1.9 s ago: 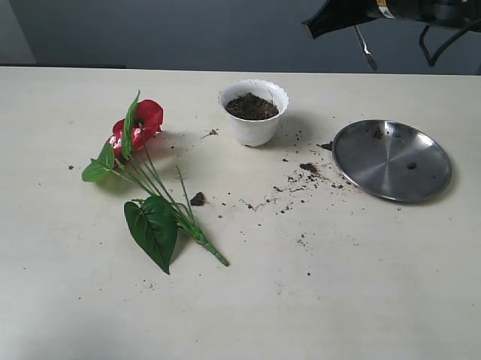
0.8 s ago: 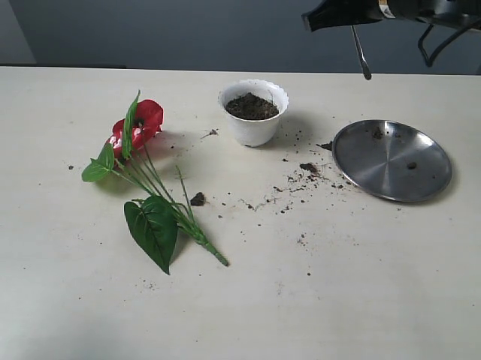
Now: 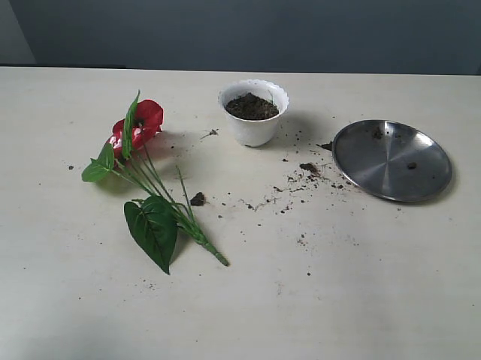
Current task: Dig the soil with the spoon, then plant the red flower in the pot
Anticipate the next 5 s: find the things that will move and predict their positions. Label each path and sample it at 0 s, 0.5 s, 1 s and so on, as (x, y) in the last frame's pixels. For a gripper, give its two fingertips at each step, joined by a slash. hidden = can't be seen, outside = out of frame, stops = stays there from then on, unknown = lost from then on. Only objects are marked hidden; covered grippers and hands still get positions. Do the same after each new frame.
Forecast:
metal spoon: hidden hidden (455, 11) (422, 86) (409, 114) (397, 142) (399, 152) (397, 159) (395, 158) (392, 164) (392, 164)
robot's right gripper: outside outside outside (414, 75)/(417, 75) (408, 128)/(410, 128) (388, 136)/(390, 136) (390, 148)/(392, 148) (389, 156)/(392, 156) (387, 153)/(390, 153) (384, 162)/(386, 162) (384, 163)/(387, 163)

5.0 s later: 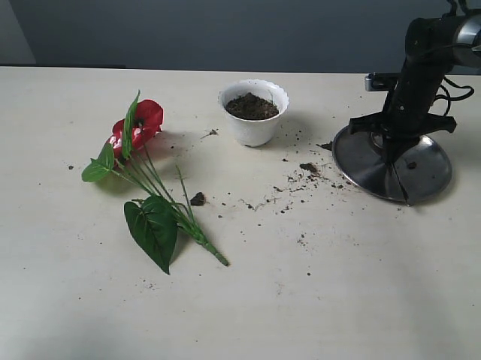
robot's right gripper: (384, 163)/(387, 163) (375, 164)/(398, 163) (379, 142)/(400, 142) (403, 55)/(403, 55) outside outside outside outside outside outside outside

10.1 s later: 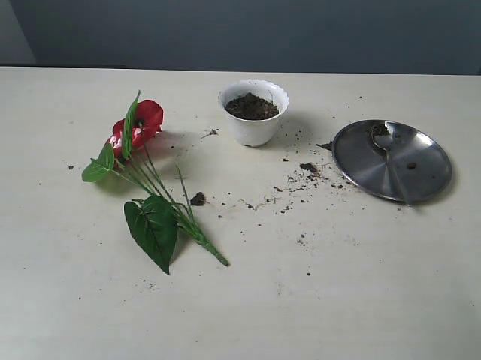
robot's left gripper: outside outside outside (49, 88)/(103, 84) (102, 106)/(149, 101) (93, 99)/(166, 92) (122, 141)/(189, 128) (92, 165)/(165, 153) (116, 187)/(181, 171) (122, 171)/(184, 150) (120, 196)/(180, 176)

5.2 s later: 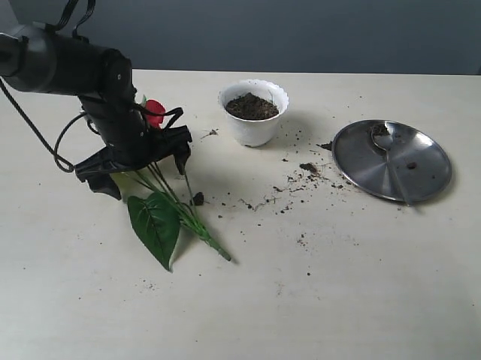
red flower with green leaves: (154, 182) (153, 183) (153, 183) (153, 187) (153, 198) (150, 174) (144, 133) (155, 73) (167, 13) (204, 0) (228, 1)
robot's left gripper: (122, 189)/(181, 169) (116, 197)/(176, 179) (119, 203)/(179, 185) (141, 206)/(167, 196) (153, 203)/(163, 200) (148, 186)/(158, 185) (146, 126)/(156, 125) (146, 24)/(157, 25) outside outside outside

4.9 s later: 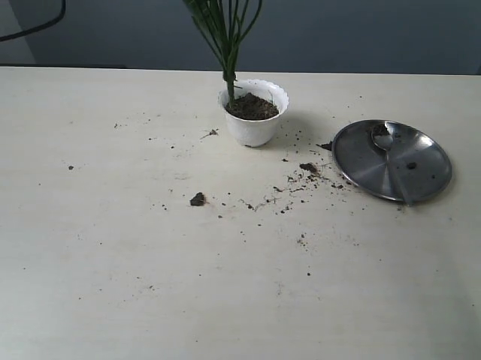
red flower with green leaves: (224, 0) (242, 4) (242, 4) (241, 3) (237, 1) (234, 0) (240, 1) (248, 2) (256, 4) (257, 12) (256, 20)
robot's left gripper: outside outside outside outside outside outside outside outside outside outside outside/(273, 8)

